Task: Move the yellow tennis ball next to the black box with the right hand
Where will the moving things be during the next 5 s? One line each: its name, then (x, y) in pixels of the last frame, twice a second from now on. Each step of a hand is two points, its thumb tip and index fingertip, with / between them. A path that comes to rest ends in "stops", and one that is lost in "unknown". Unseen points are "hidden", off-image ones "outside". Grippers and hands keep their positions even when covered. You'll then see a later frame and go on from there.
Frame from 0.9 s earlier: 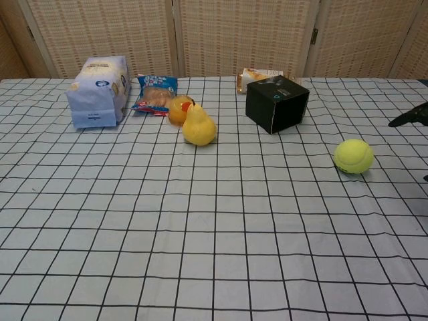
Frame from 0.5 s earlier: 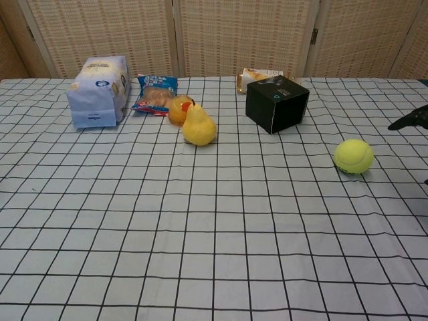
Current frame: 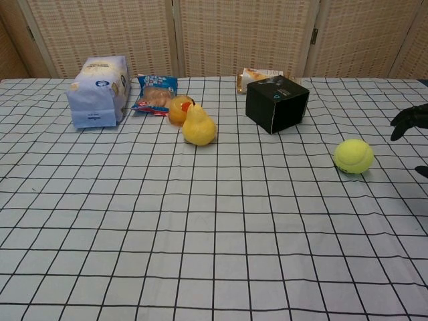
yellow tennis ball: (354, 156) (354, 156) (354, 156) (354, 156) (350, 153) (345, 146) (344, 144) (344, 142) (338, 138) (324, 130) (311, 125)
right robot hand: (415, 169)/(392, 139) (411, 178)/(402, 171) (404, 180)/(407, 192) (395, 175)/(402, 195) (380, 172)/(386, 189) (358, 167)/(362, 181) (361, 166)/(365, 180) (358, 166)/(364, 181) (346, 160)/(350, 175) (330, 150)/(334, 164) (318, 144)/(319, 155)

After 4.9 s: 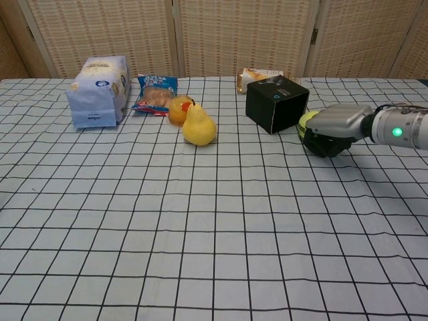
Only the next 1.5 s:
yellow tennis ball: (314, 126) (302, 120) (282, 111) (271, 107)
right robot hand: (320, 143)/(323, 157) (312, 145)/(303, 147) (308, 154)/(284, 128) (314, 160)/(279, 119)

